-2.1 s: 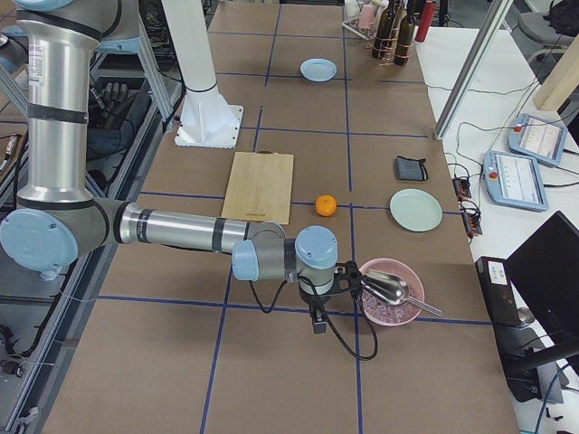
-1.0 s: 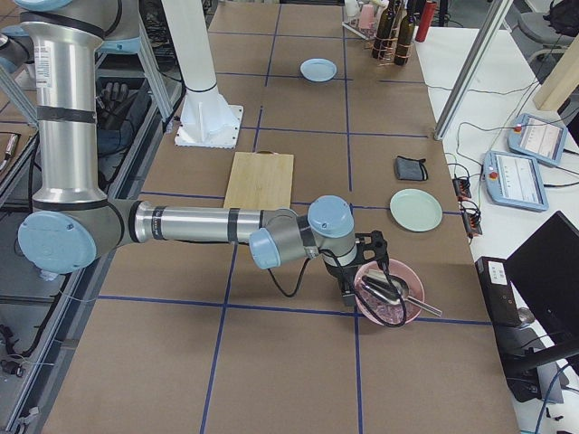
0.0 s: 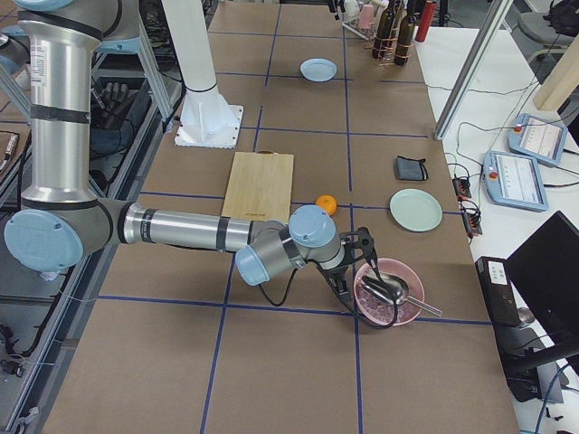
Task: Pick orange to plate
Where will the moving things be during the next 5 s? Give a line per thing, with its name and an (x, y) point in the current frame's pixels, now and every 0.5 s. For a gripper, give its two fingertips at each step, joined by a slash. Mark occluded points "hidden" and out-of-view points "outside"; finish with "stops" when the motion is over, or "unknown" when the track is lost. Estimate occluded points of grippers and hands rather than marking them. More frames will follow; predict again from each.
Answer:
light blue plate: (318, 70) (318, 70) (318, 70) (318, 70) (320, 72) (322, 74) (325, 82) (328, 110) (326, 121) (322, 129) (322, 129)
robot's left gripper: (343, 11)/(337, 18) (332, 38)/(331, 42) (324, 53)/(324, 57) (321, 57)/(321, 61) (320, 61)/(320, 62) (320, 61)/(320, 61) (329, 69)/(329, 69) (330, 98)/(330, 98) (324, 112)/(324, 112) (322, 114)/(322, 115) (323, 106)/(321, 112)

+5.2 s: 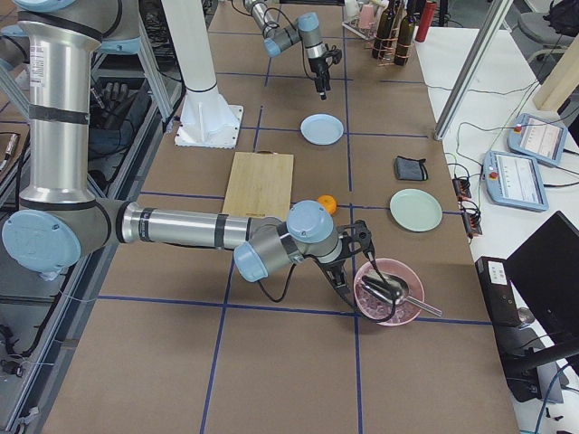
orange: (326, 205) (326, 205) (326, 205) (326, 205) (326, 205) (326, 205) (326, 205) (326, 205) (326, 201) (329, 175) (333, 133)
robot's left gripper: (327, 90)/(323, 98) (345, 37)/(338, 46) outside/(341, 6) outside outside stops
robot's right gripper: (336, 254)/(345, 285) (343, 223)/(354, 250) (343, 194)/(354, 217) (340, 186)/(350, 209) (333, 183)/(340, 203) (328, 186)/(333, 205) (327, 189)/(332, 208) (324, 196)/(329, 214) (323, 196)/(328, 213) (331, 170)/(335, 185) (333, 127)/(333, 139)

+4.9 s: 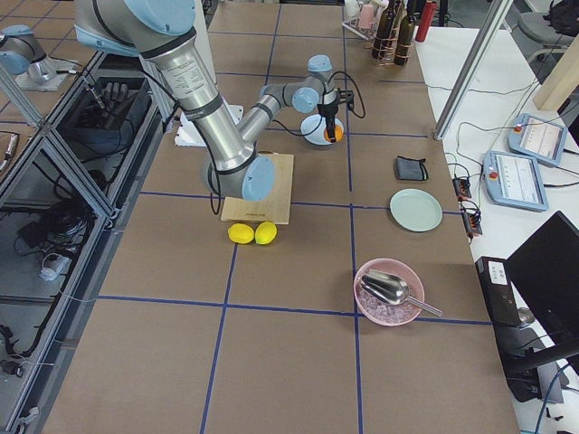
orange: (333, 133) (329, 131) (325, 129) (322, 128) hidden hidden hidden (322, 128) stops
robot's right gripper: (333, 130)/(333, 142) (326, 122)/(326, 132) (322, 124)/(322, 134) (323, 121)/(322, 133) (336, 114)/(337, 127) (363, 148)/(373, 164) (367, 222)/(383, 246) (313, 300)/(320, 333) (310, 300)/(313, 335) (313, 297)/(315, 332) (315, 295)/(317, 330)

